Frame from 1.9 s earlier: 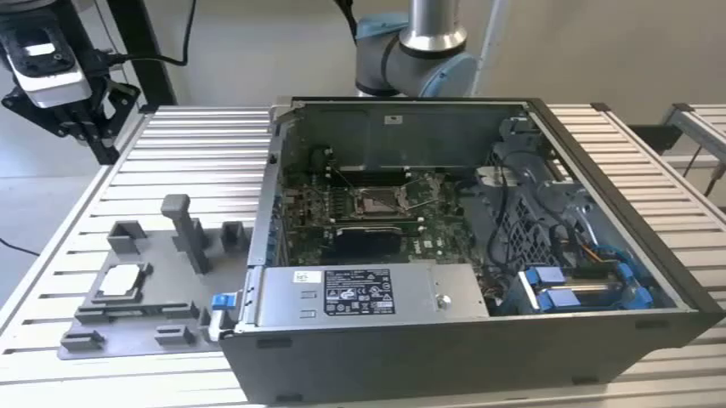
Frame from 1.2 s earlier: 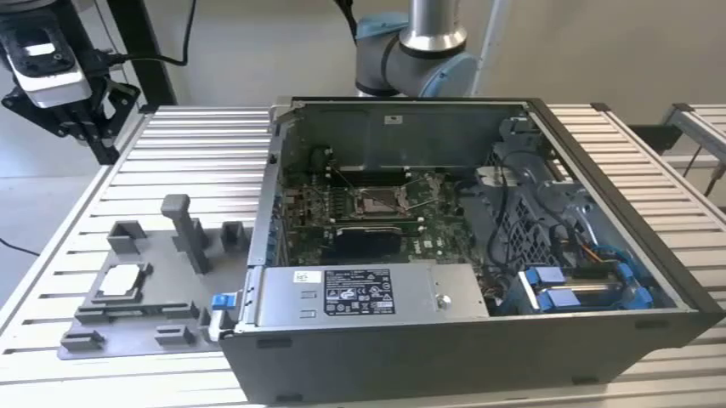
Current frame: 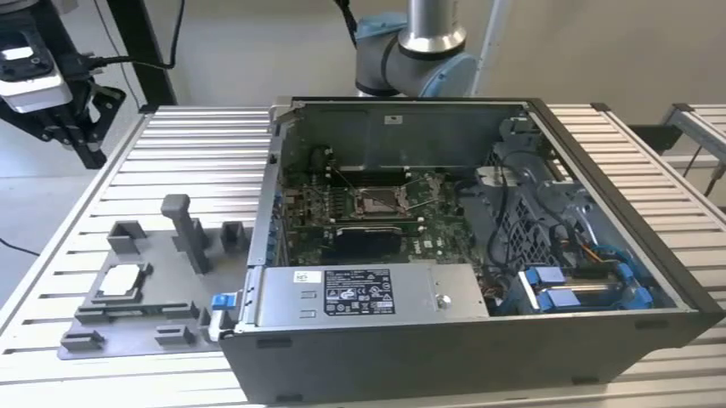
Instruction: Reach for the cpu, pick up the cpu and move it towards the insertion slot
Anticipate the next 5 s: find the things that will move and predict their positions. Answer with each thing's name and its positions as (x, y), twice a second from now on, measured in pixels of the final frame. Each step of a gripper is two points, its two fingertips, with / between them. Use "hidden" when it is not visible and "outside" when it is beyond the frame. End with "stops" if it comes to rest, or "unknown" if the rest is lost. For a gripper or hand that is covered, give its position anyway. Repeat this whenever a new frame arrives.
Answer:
gripper: (97, 159)/(97, 159) (83, 167)/(83, 167) (75, 173)/(75, 173) (74, 175)/(74, 175) (74, 175)/(74, 175) (109, 166)/(26, 167) (109, 166)/(26, 167) (110, 167)/(26, 168) (111, 169)/(28, 170) (113, 174)/(31, 175) (116, 178)/(35, 179)

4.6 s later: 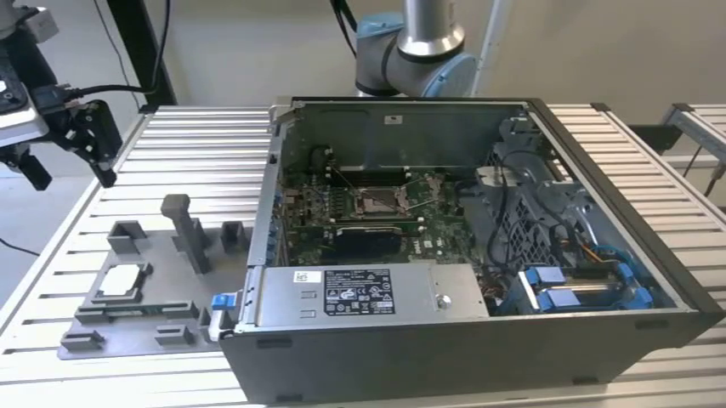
gripper: (114, 175)/(32, 176) (116, 179)/(35, 180) (118, 184)/(39, 185) (121, 189)/(43, 191) (124, 194)/(47, 196) (126, 199)/(50, 200) (128, 203)/(52, 205) (130, 208)/(56, 210) (132, 212)/(59, 214) (134, 217)/(62, 219) (136, 222)/(64, 225)

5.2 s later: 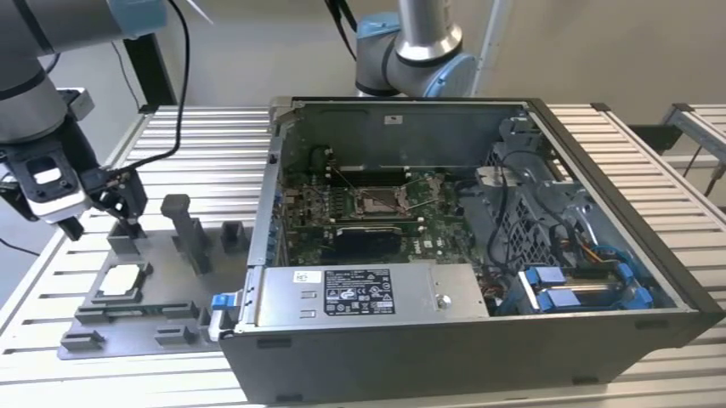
gripper: (136, 225)/(65, 227) (138, 230)/(67, 233) (139, 236)/(70, 238) (140, 241)/(71, 243) (141, 246)/(73, 248) (141, 251)/(73, 254) (141, 256)/(73, 258) (142, 259)/(74, 262) (142, 262)/(75, 265) stops

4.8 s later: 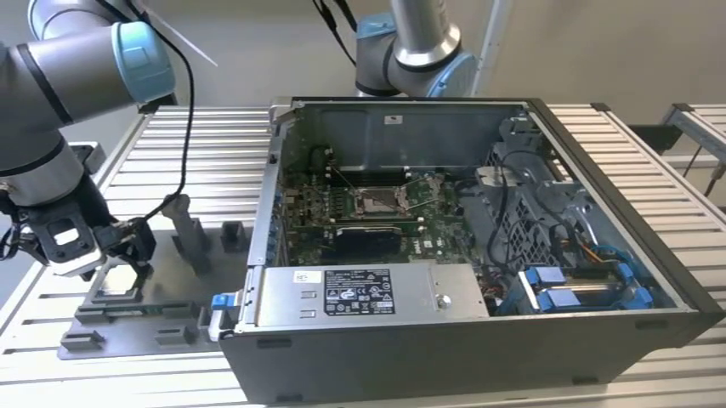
gripper: (143, 265)/(76, 268) (144, 267)/(77, 270) (144, 268)/(78, 271) (145, 269)/(79, 273) (145, 270)/(79, 273) (146, 270)/(79, 274) (146, 270)/(79, 274) (117, 277)/(117, 277) (117, 277)/(117, 277) (116, 277)/(116, 277) (112, 271)/(112, 271)

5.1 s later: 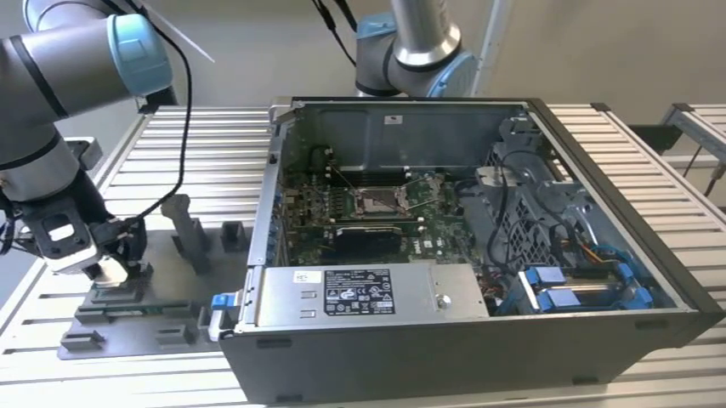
silver square CPU: (112, 271) (107, 264) (100, 256) (93, 248) (87, 240) (80, 231) (70, 219) (60, 206) (49, 192) (38, 178) (31, 168)
gripper: (111, 269)/(111, 269) (106, 261)/(106, 261) (101, 253)/(101, 253) (96, 246)/(96, 246) (91, 239)/(91, 239) (85, 230)/(85, 230) (77, 218)/(77, 218) (68, 205)/(68, 205) (59, 191)/(59, 191) (50, 178)/(50, 178) (40, 164)/(40, 164)

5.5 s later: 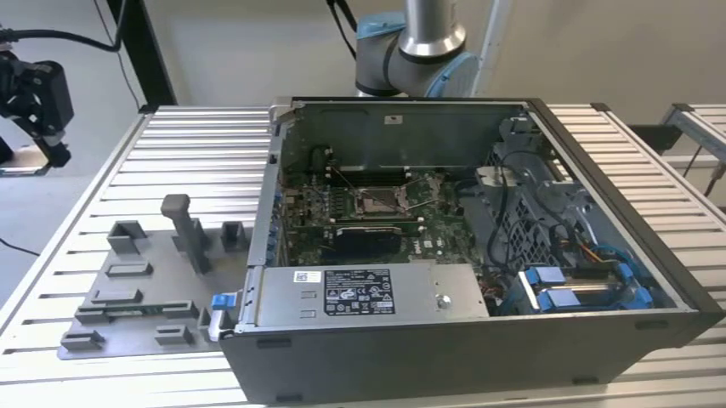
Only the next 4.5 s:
silver square CPU: (25, 160) (38, 159) (51, 158) (70, 157) (93, 157) (117, 156) (138, 155) (162, 154) (183, 154) (192, 153)
gripper: (38, 161)/(38, 161) (44, 160)/(44, 160) (61, 160)/(61, 160) (83, 160)/(83, 160) (106, 160)/(106, 160) (130, 160)/(130, 160) (152, 160)/(152, 160) (176, 161)/(176, 161) (196, 161)/(196, 161) (216, 161)/(216, 161)

